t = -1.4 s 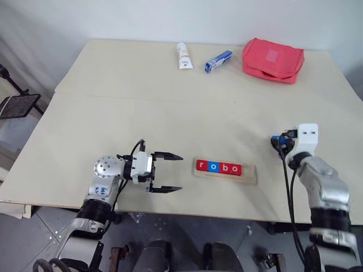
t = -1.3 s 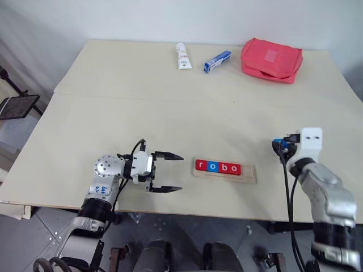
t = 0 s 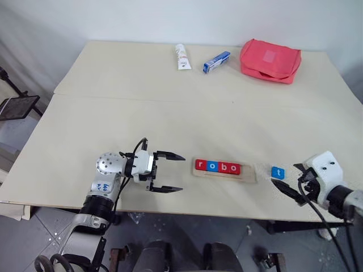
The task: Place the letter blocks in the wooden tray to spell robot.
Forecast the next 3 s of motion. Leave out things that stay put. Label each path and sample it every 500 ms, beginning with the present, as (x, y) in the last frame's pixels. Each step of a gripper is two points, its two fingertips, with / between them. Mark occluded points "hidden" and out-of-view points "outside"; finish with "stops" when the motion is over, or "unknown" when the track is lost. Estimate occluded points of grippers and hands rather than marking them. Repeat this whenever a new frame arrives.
blue letter t block: (278, 173) (278, 173) (275, 172) (256, 168) (249, 168) (250, 171) (252, 171)
right gripper: (271, 180)/(293, 165) (276, 181)/(285, 166) (273, 178)/(276, 166) (255, 175)/(257, 163) (248, 175)/(249, 162) (249, 177)/(250, 164) (252, 177)/(253, 164)

